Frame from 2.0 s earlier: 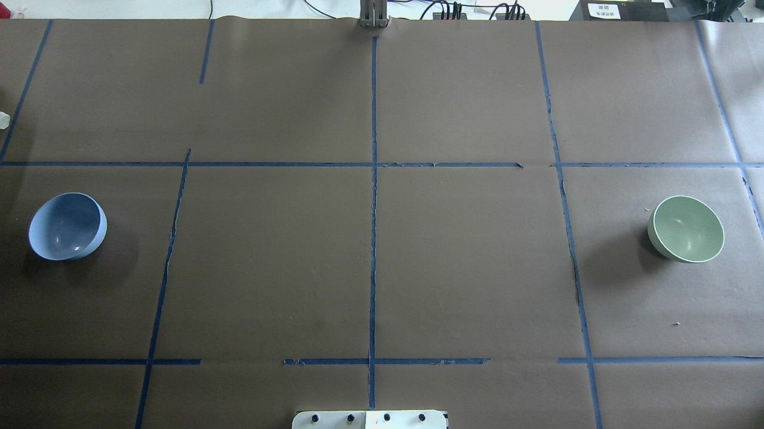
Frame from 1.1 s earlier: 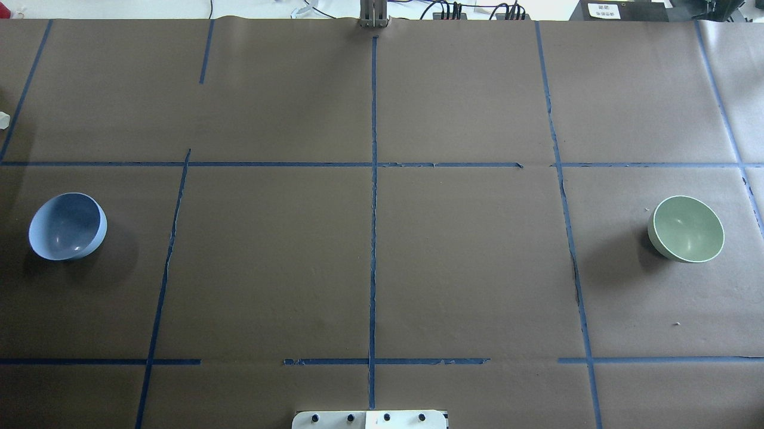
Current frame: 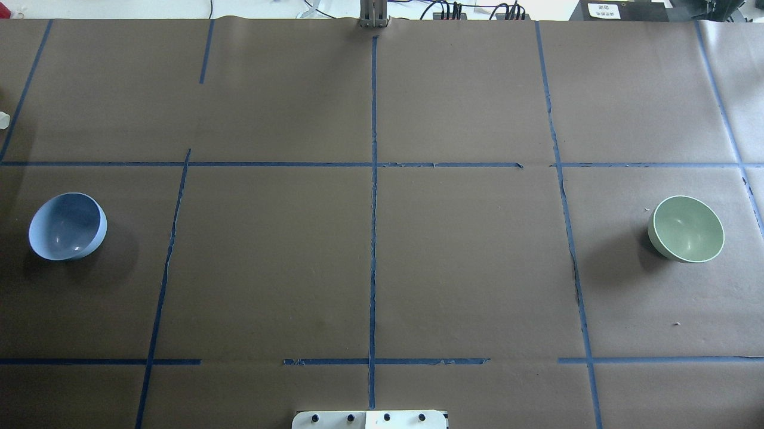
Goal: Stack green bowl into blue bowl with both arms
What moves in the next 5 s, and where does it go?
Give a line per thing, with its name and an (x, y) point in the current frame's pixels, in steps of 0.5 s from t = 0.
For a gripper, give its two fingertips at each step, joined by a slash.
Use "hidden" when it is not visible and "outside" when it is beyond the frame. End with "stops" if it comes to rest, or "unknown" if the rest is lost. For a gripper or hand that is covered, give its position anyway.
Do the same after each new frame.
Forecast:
blue bowl: (68, 226) (68, 226) (68, 226) (68, 226) (73, 225) (83, 221) (92, 218) (207, 190) (341, 211) (367, 220) (375, 226)
robot's left gripper: outside outside outside outside/(20, 210) (18, 237)/(57, 230) (39, 239)/(55, 236) (64, 226)/(66, 225) (176, 203)/(178, 203) (307, 226)/(309, 225) (334, 235)/(336, 234) (343, 240)/(346, 239)

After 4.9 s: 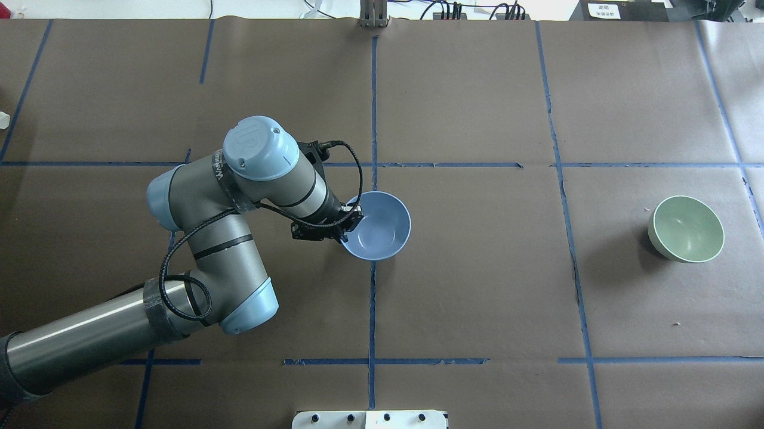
green bowl: (686, 229) (686, 229) (686, 229) (686, 229) (686, 229) (686, 229) (684, 229) (674, 212) (609, 164) (502, 137) (401, 172)
robot's left gripper: (342, 239)/(344, 238) (332, 238)/(351, 232) (272, 206)/(317, 188) (188, 186)/(243, 173) (114, 180)/(173, 175) (102, 180)/(161, 175) (101, 180)/(160, 174) (101, 184)/(160, 178) (110, 181)/(166, 177) (60, 156)/(117, 154) outside/(16, 143)
robot's right gripper: outside outside outside outside (712, 208)/(752, 212) (702, 229)/(742, 232) (703, 235)/(728, 236) (705, 223)/(707, 223) (642, 164)/(644, 165) (526, 152)/(528, 153) (432, 184)/(434, 185)

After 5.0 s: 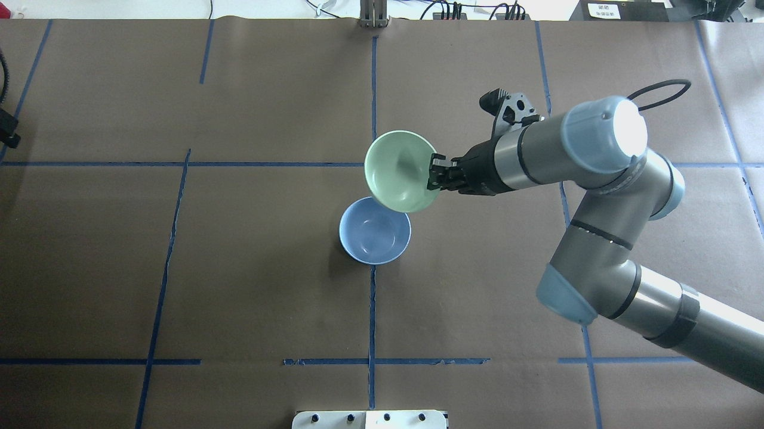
green bowl: (401, 172) (373, 198) (367, 209) (364, 218) (371, 223) stops
robot's left gripper: outside/(16, 143) outside outside outside outside outside outside outside outside outside outside
robot's right gripper: (432, 184)/(434, 185) (399, 214)/(401, 215) (396, 222)/(398, 222) (393, 227)/(396, 228) (385, 210)/(420, 225) (418, 187)/(457, 204) (519, 161)/(559, 170) (657, 155)/(696, 150) outside outside outside

